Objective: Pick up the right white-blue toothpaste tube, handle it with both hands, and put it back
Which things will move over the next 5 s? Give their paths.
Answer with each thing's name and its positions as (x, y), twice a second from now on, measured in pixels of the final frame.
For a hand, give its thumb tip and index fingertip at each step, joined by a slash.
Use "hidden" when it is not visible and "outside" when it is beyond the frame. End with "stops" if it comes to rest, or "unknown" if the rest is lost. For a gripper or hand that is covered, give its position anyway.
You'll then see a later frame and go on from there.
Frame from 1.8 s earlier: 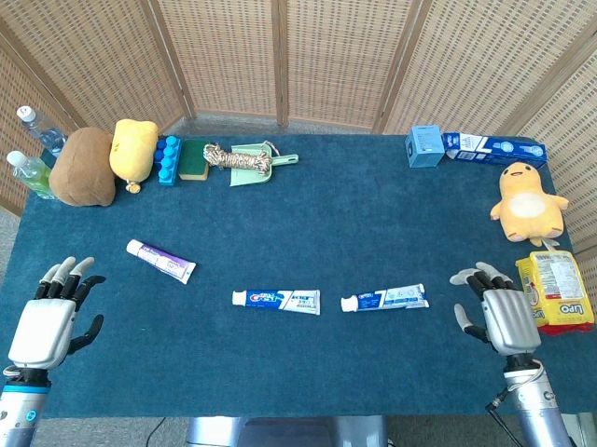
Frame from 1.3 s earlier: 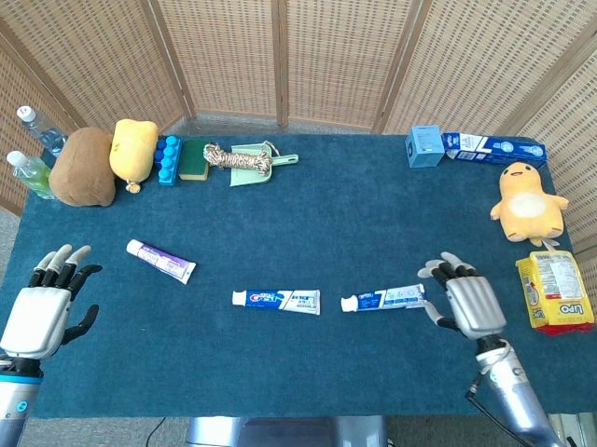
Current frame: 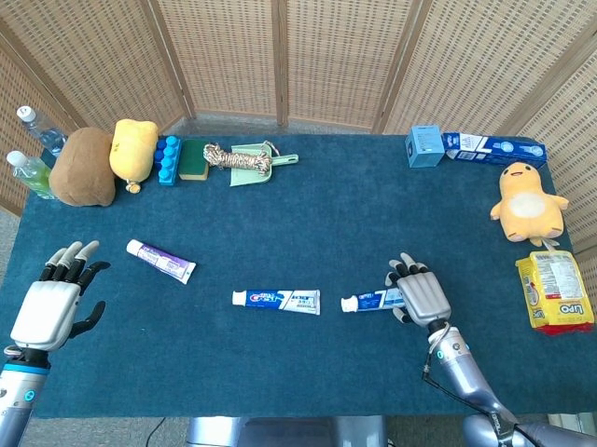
white-blue toothpaste tube: (384, 299) (384, 300) (372, 301) (368, 297) (367, 293) (363, 293) (347, 303) (336, 307) (319, 309) (313, 313) (314, 312)
left robot hand: (102, 303)/(109, 264) (98, 300)/(104, 261) (93, 300)/(99, 261) (102, 302)/(109, 262) (114, 304)/(122, 263) (150, 300)/(162, 262) (185, 294)/(199, 261) (228, 295)/(242, 264) (257, 300)/(273, 269) (269, 298)/(285, 273) (271, 295)/(284, 277)
right robot hand: (395, 309)/(387, 284) (397, 310)/(391, 287) (386, 310)/(381, 290) (389, 310)/(380, 290) (396, 311)/(382, 289) (374, 306)/(378, 290) (359, 315)/(362, 297) (347, 319)/(351, 301) (330, 320)/(334, 302) (324, 325)/(327, 306) (325, 324)/(328, 305)

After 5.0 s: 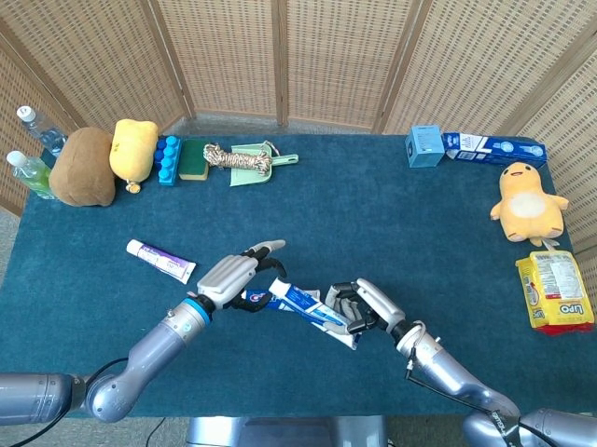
white-blue toothpaste tube: (314, 312) (314, 313) (315, 314) (316, 315) (319, 311) (322, 306) (328, 299) (335, 287) (340, 280) (362, 275) (383, 278)
left robot hand: (271, 295)/(285, 277) (272, 299)/(283, 282) (271, 298)/(281, 281) (273, 299)/(282, 283) (272, 298)/(280, 282) (270, 297)/(278, 281) (269, 297)/(275, 284) (269, 300)/(271, 289) (259, 296)/(266, 281) (196, 286)/(204, 257) (114, 294)/(117, 260)
right robot hand: (325, 324)/(328, 305) (325, 325)/(328, 306) (326, 325)/(330, 306) (326, 327)/(331, 307) (330, 322)/(335, 303) (334, 314)/(339, 298) (338, 304)/(345, 290) (342, 293)/(352, 281) (346, 285)/(357, 275) (369, 280)/(379, 270) (396, 289)/(395, 269)

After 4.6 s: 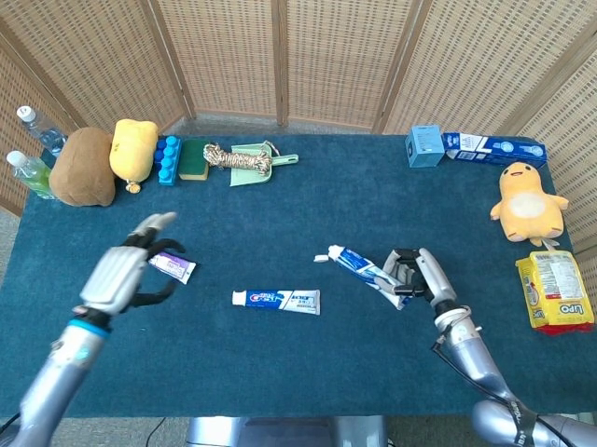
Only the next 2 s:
white-blue toothpaste tube: (369, 275) (388, 279) stops
left robot hand: (175, 284)/(183, 250) (92, 297)/(93, 263) (64, 303)/(62, 268) (58, 314)/(57, 279) (50, 321)/(50, 285)
right robot hand: (376, 279)/(386, 269) (404, 292)/(399, 268) (425, 282)/(421, 256) (453, 279)/(450, 257) (471, 286)/(465, 267)

